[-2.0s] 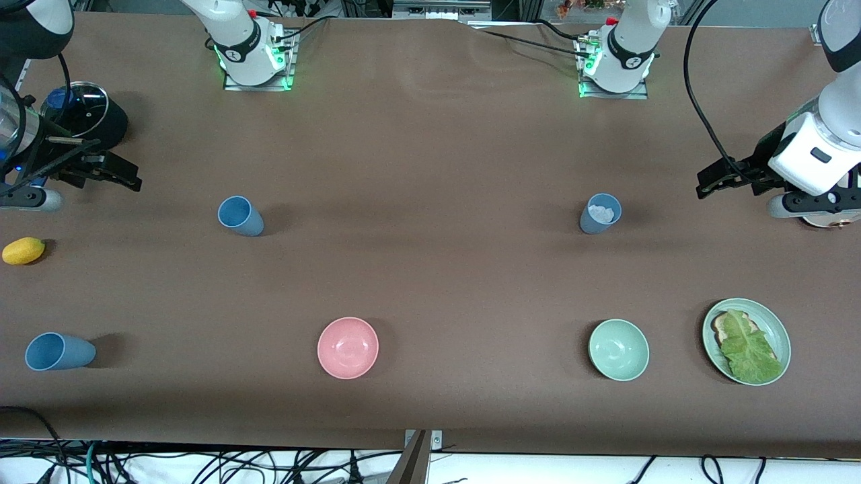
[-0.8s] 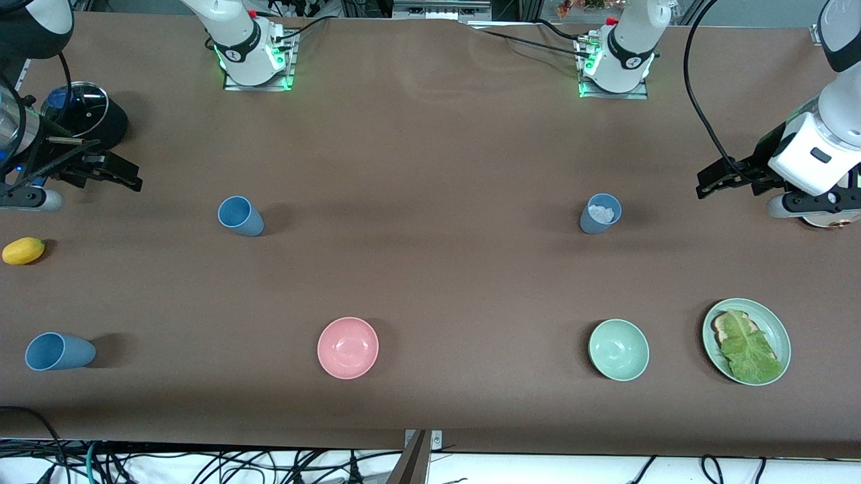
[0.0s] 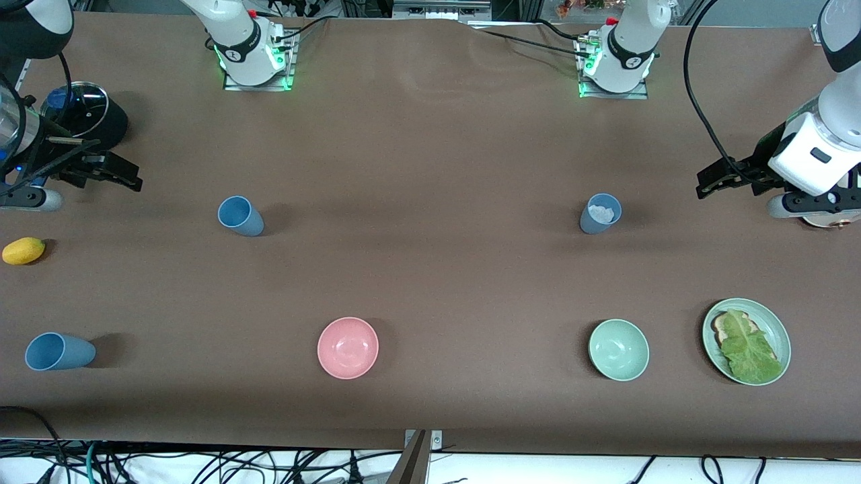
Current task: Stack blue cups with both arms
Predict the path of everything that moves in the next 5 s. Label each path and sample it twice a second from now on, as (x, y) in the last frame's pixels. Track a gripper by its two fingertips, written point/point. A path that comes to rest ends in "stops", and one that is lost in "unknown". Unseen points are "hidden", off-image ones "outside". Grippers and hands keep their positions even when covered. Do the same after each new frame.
blue cup: (241, 216) (241, 216) (241, 216) (241, 216) (241, 216) (241, 216) (241, 216) (241, 216) (241, 217) (243, 218) (295, 222)
blue cup with white inside: (600, 214) (600, 214) (600, 214) (600, 214) (600, 214) (600, 214) (600, 214) (600, 214) (607, 215) (613, 216) (572, 212)
robot's left gripper: (700, 193)/(751, 190) (700, 193)/(751, 190) (700, 193)/(751, 190) (697, 195)/(748, 192) (668, 190)/(716, 189) (619, 188)/(662, 192) (608, 196)/(645, 209) (603, 200)/(634, 216) (612, 221)/(620, 227) (627, 229)/(627, 229) (614, 229)/(614, 229)
robot's right gripper: (87, 183)/(138, 187) (87, 183)/(138, 187) (87, 183)/(138, 187) (97, 187)/(147, 189) (132, 207)/(177, 206) (171, 210)/(210, 209) (181, 210)/(218, 207) (192, 218)/(228, 215) (209, 219)/(230, 217) (222, 221)/(224, 221) (232, 226)/(234, 226)

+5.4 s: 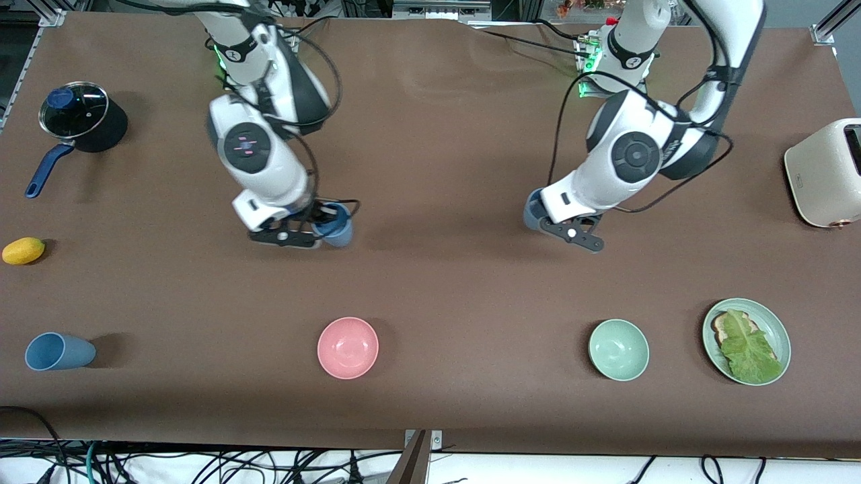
blue cup: (332, 225) (337, 227) (342, 230) (348, 232) (395, 221) (443, 210) (460, 200) (460, 198) (462, 202) (463, 210) (462, 217)
blue cup with white inside: (542, 210) (515, 215) (488, 221) (461, 226) stops
robot's left gripper: (559, 217)/(559, 217) (508, 223)/(508, 223) (475, 230)/(475, 230) (474, 226)/(492, 227) (546, 212)/(590, 212) (657, 218)/(705, 225) (664, 210)/(715, 219) (677, 207)/(728, 214) (694, 193)/(746, 199) (694, 180)/(745, 185) (691, 179)/(742, 185)
robot's right gripper: (311, 223)/(313, 223) (341, 229)/(343, 230) (331, 233)/(333, 233) (330, 229)/(332, 230) (370, 220)/(372, 221) (432, 205)/(434, 206) (440, 189)/(442, 190) (441, 188)/(443, 188) (441, 195)/(443, 195) (445, 203)/(447, 204) (440, 210)/(442, 211)

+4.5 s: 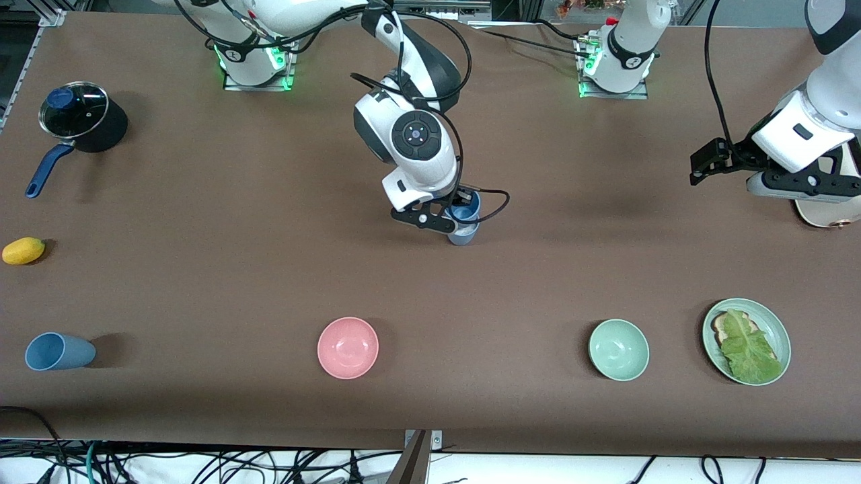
robot's right gripper: (444, 203)/(446, 203) (440, 210)/(442, 210) (440, 211)/(444, 212) (421, 213)/(455, 220) (334, 231)/(377, 239) (238, 249)/(283, 259) (158, 248)/(207, 257) (116, 238)/(165, 246) (115, 189)/(163, 195) (87, 167)/(137, 174) (92, 171)/(141, 179)

